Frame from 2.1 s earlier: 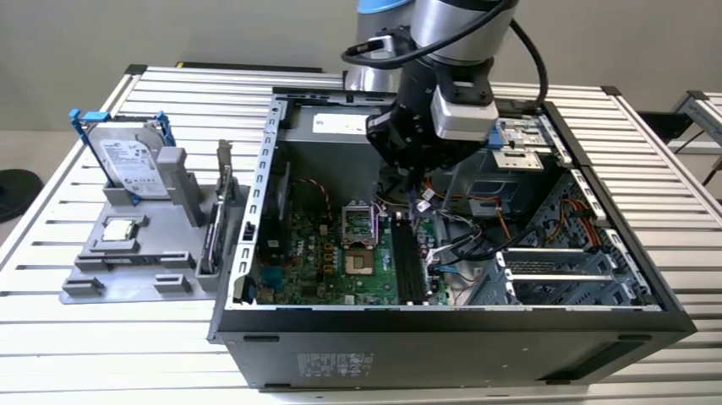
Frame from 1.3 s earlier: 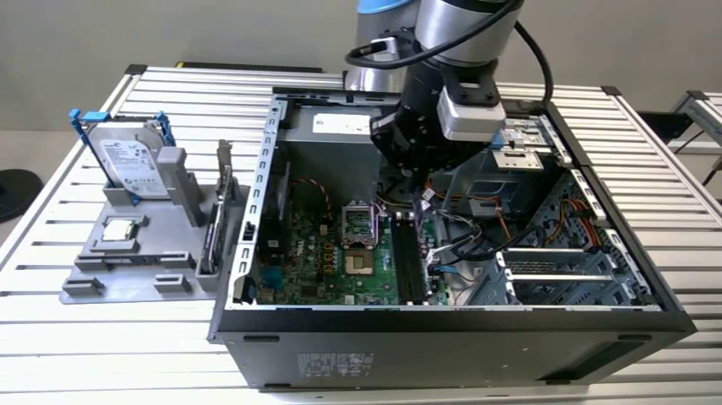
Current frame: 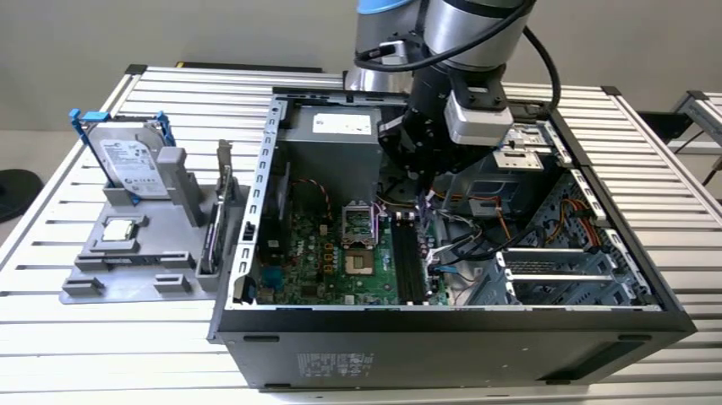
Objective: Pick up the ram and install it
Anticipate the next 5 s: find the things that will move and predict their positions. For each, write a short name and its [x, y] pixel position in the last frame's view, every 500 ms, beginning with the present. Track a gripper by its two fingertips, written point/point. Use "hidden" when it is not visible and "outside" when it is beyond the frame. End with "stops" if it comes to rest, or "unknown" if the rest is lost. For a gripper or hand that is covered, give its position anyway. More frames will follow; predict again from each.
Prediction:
RAM stick: [423, 214] [425, 216] [427, 218] [429, 220] [431, 222] [433, 224] [434, 227] [434, 231] [434, 234] [432, 238] [431, 241]
gripper: [420, 189]/[420, 189] [421, 191]/[421, 191] [423, 192]/[423, 192] [425, 193]/[425, 193] [428, 195]/[428, 195] [430, 197]/[430, 197] [430, 199]/[430, 199] [431, 203]/[431, 203] [430, 207]/[430, 207] [429, 210]/[429, 210] [428, 214]/[428, 214]

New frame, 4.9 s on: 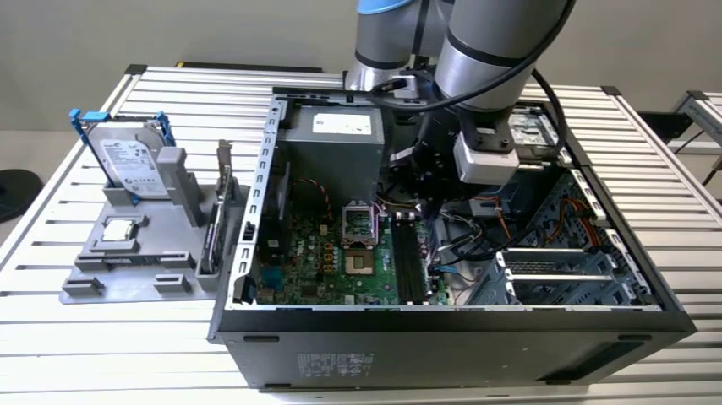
RAM stick: [431, 241] [430, 244] [430, 246] [429, 249] [429, 252] [428, 254] [428, 257] [428, 260] stops
gripper: [428, 214]/[428, 214] [428, 216]/[428, 216] [427, 220]/[427, 220] [427, 222]/[427, 222] [427, 225]/[427, 225] [426, 229]/[426, 229] [426, 232]/[426, 232] [425, 236]/[425, 236] [426, 238]/[426, 238] stops

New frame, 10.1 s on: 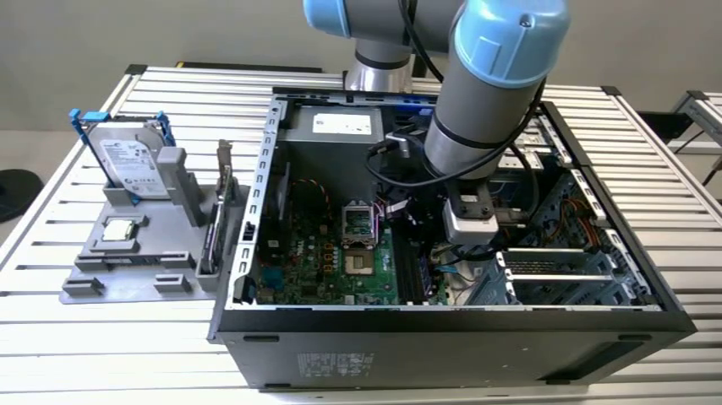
gripper: [421, 252]/[421, 252] [421, 252]/[421, 252] [420, 251]/[420, 251] [420, 252]/[420, 252] [420, 252]/[420, 252] [420, 253]/[420, 253] [420, 253]/[420, 253] [420, 254]/[420, 254] [420, 254]/[420, 254] [391, 249]/[452, 250] [392, 247]/[453, 248]

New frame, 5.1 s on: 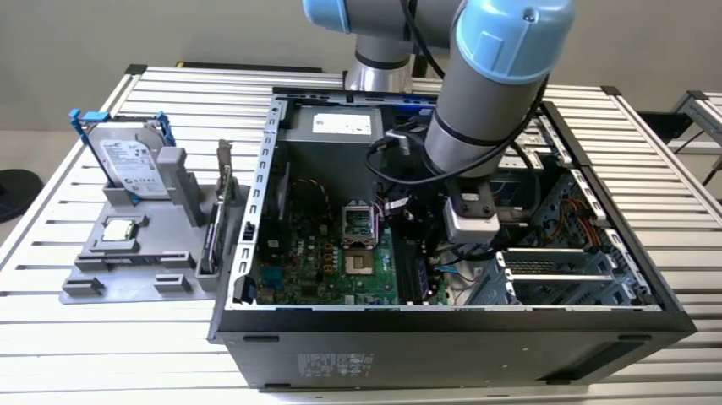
gripper: [392, 245]/[454, 247] [395, 236]/[458, 237] [396, 230]/[461, 231] [427, 236]/[427, 236] stops

